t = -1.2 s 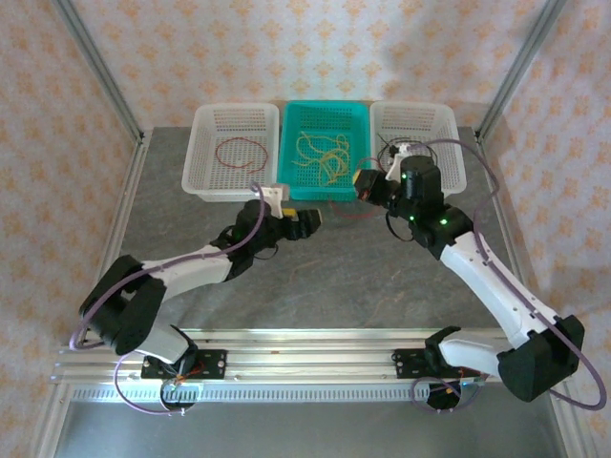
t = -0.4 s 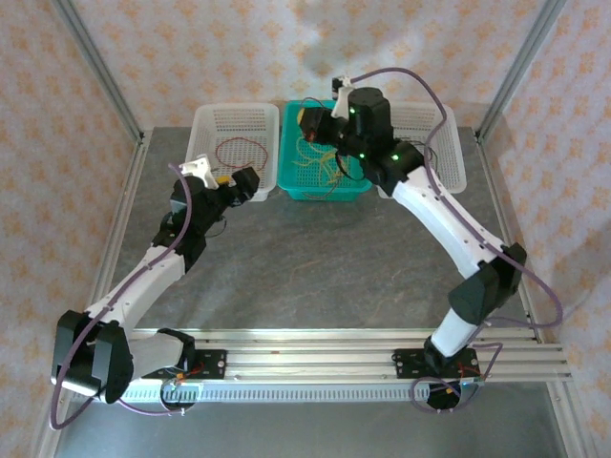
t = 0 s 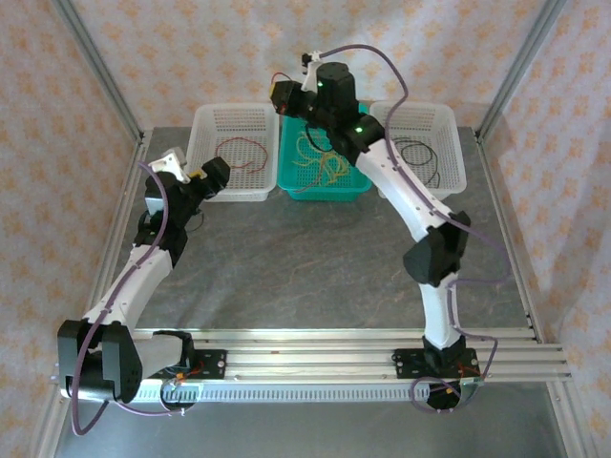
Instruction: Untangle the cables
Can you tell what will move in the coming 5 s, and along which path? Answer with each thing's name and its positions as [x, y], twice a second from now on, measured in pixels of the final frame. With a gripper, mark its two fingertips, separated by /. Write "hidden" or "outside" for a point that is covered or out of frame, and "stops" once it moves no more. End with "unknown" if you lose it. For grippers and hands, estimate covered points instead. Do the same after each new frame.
red cable: [301, 138] [251, 119] [272, 139] [270, 142] [267, 143] [257, 138] [250, 150] [246, 161] [242, 164] [237, 167] [236, 168]
robot's left gripper: [200, 172]/[223, 160] [199, 172]/[221, 160] [199, 174]/[221, 162] [199, 177]/[220, 164] [195, 178]/[217, 166] [195, 178]/[217, 166] [196, 184]/[218, 171] [198, 194]/[222, 181] [233, 204]/[264, 200] [204, 217]/[237, 209] [155, 221]/[191, 207]
robot's right gripper: [272, 90]/[272, 90] [248, 89]/[248, 89] [241, 99]/[241, 99] [240, 122]/[240, 122] [235, 111]/[235, 111] [232, 91]/[232, 91] [235, 131]/[237, 132] [238, 137]/[250, 138] [292, 156]/[312, 155] [367, 212]/[400, 220] [431, 210]/[461, 229]

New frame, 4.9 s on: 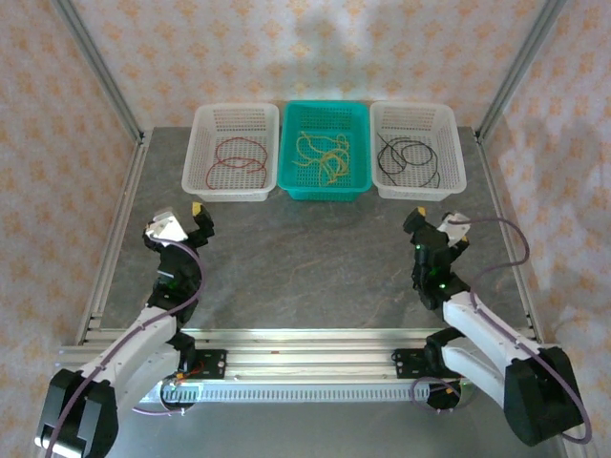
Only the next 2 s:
robot's left gripper: [158, 220]/[193, 205] [161, 225]/[196, 213] [164, 222]/[198, 212] [167, 211]/[201, 203] [170, 212]/[204, 205]
robot's right gripper: [424, 211]/[454, 230] [430, 214]/[461, 230] [420, 206]/[452, 217] [415, 207]/[447, 215] [415, 207]/[447, 215]

